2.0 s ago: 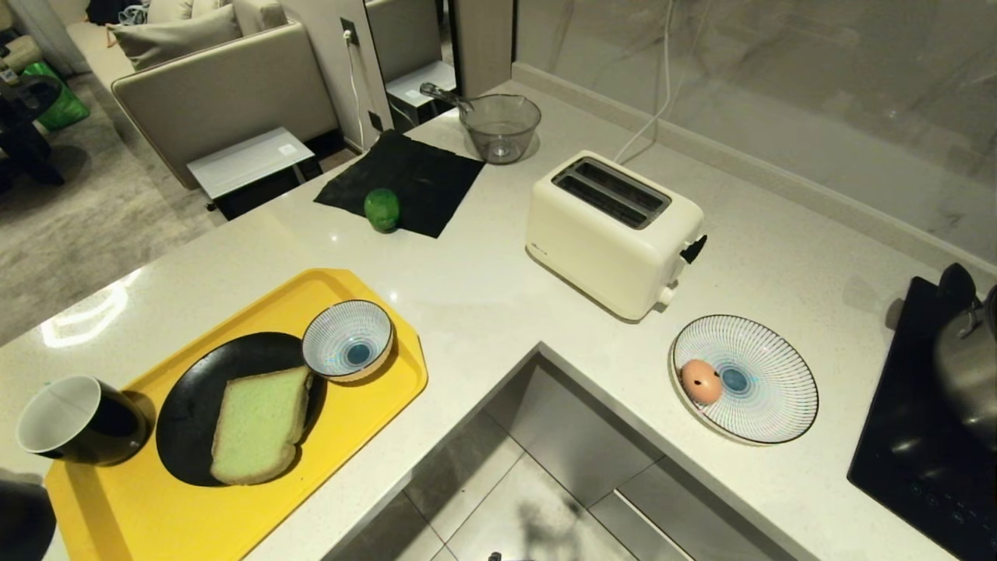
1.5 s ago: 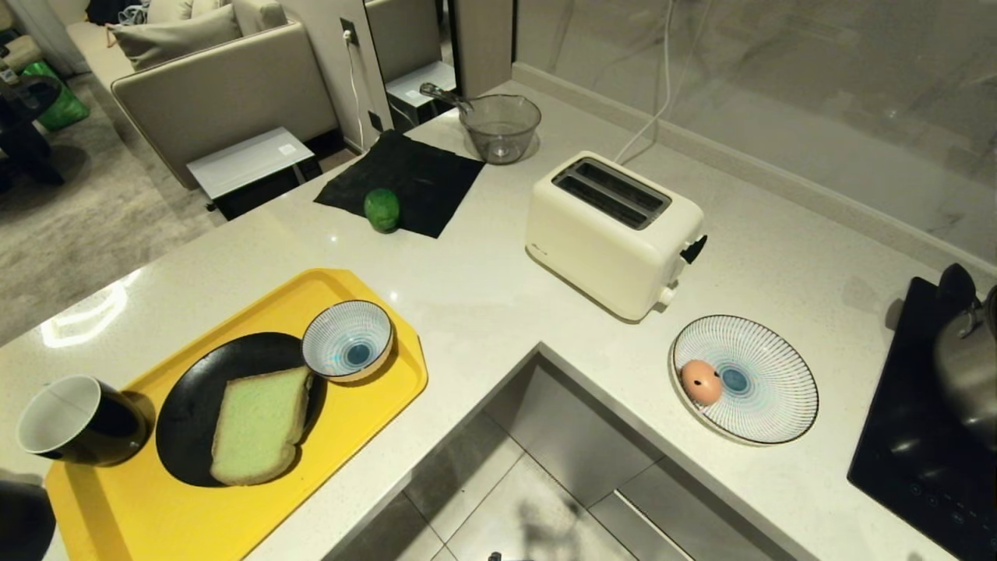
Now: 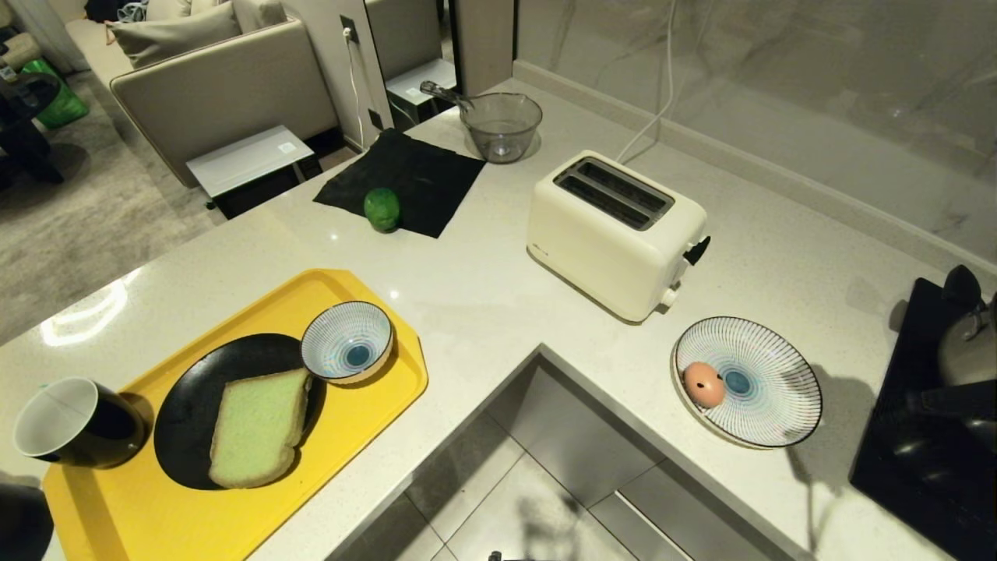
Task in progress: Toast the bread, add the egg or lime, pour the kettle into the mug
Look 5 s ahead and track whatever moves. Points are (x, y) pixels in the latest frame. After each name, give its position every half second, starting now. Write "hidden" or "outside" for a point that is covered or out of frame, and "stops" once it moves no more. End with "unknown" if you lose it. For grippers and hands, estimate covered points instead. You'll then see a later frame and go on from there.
robot's right gripper: (965, 409) (862, 395) (794, 396) (764, 393) (744, 387) (731, 380) (725, 380) (720, 368) (727, 370) stops

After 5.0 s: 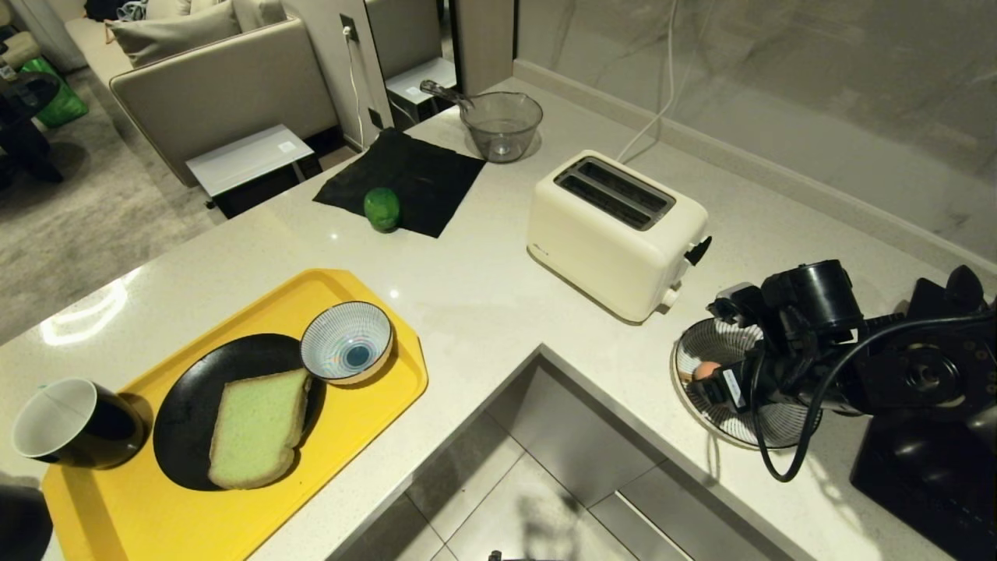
brown egg: (709, 383) (707, 383) (707, 383) (704, 383) (701, 383) (701, 383) (707, 380) (711, 379) (721, 365) (746, 334) (808, 303)
robot's right gripper: (728, 376) (725, 377) (723, 379) (716, 376) (712, 371) (713, 374) (713, 375) (713, 374) (717, 357) (735, 332) (797, 305)

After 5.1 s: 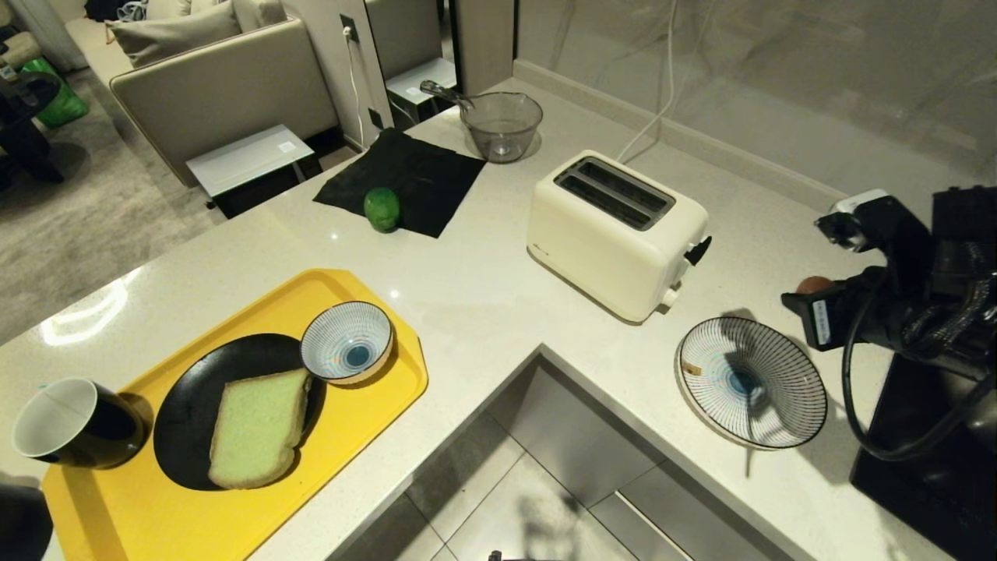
brown egg: (816, 299) (928, 233) (964, 225) (932, 284) (850, 436) (887, 524) (890, 526) stops
robot's right gripper: (811, 297) (930, 221) (960, 208) (995, 213) outside outside (984, 223) (969, 279) outside outside outside

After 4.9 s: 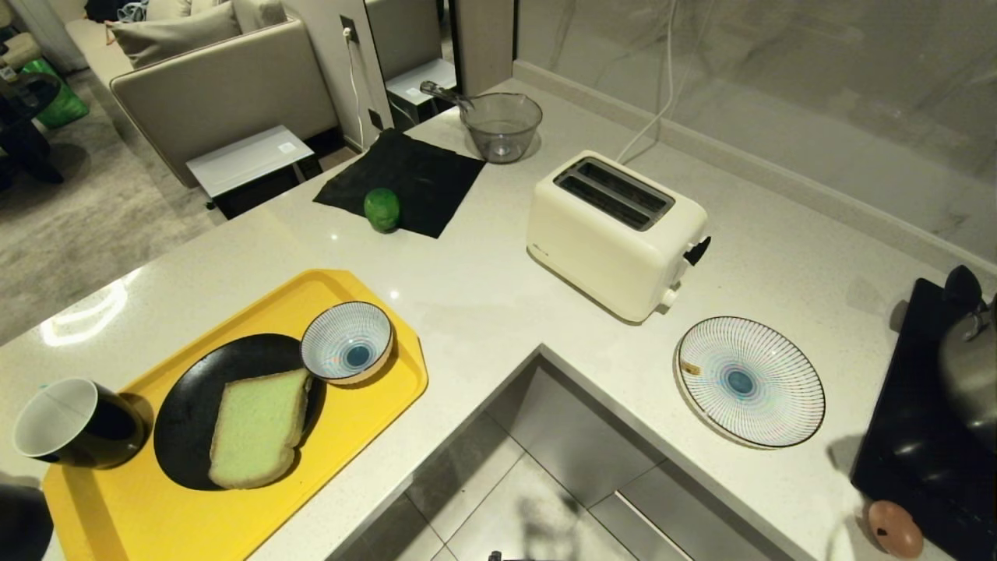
brown egg: (896, 530) (896, 530) (896, 530) (896, 530) (896, 530) (896, 530) (896, 530) (896, 532) (906, 541) (915, 550) (923, 557)
robot's right gripper: outside (986, 546) (979, 538) (955, 528) (935, 531) (919, 521) stops

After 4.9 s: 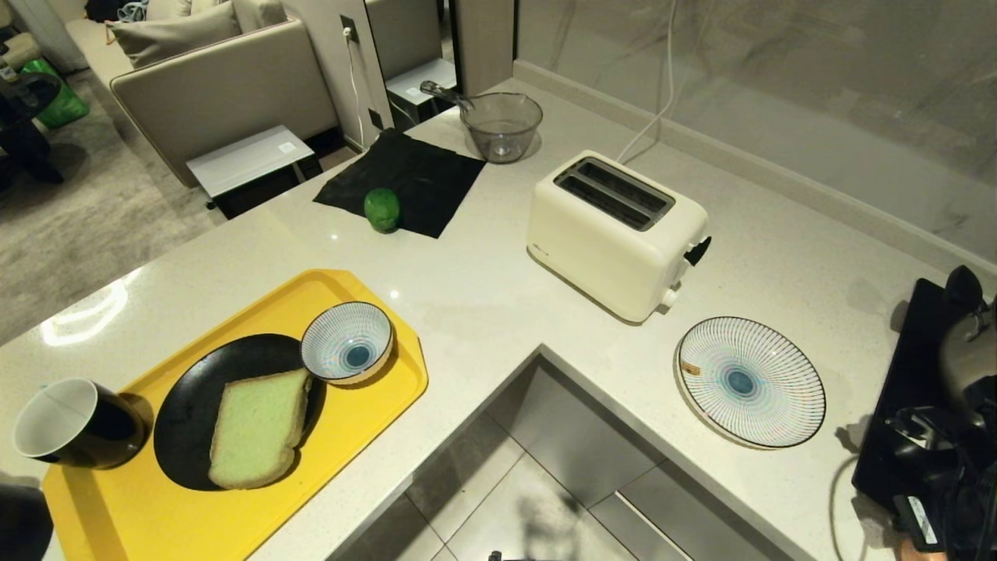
brown egg: (922, 556) (924, 558) (926, 559) (927, 559) (927, 559) (927, 559) (924, 559) (922, 559) (925, 555) (932, 552) (938, 522)
robot's right gripper: (913, 532) (924, 519) (948, 525) outside outside outside outside outside outside outside (938, 550)

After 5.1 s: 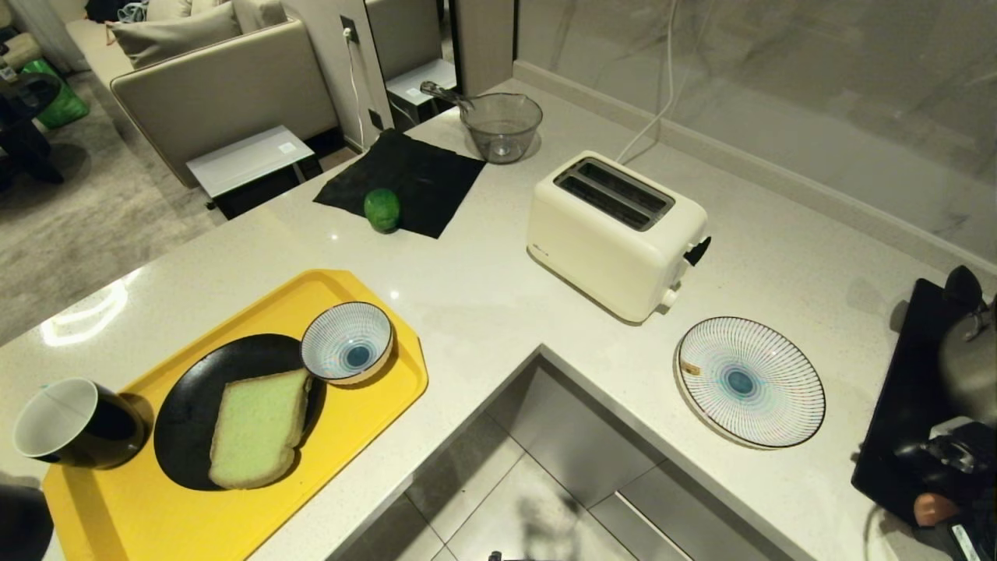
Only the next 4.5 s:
brown egg: (939, 513) (971, 445) (984, 388) (994, 319) hidden hidden hidden hidden hidden hidden
blue and white striped plate: (749, 382) (749, 382) (749, 382) (749, 382) (749, 382) (749, 382) (749, 382) (749, 382) (749, 382) (772, 390)
robot's right gripper: (942, 536) (976, 470) (986, 409) outside outside outside outside outside outside outside

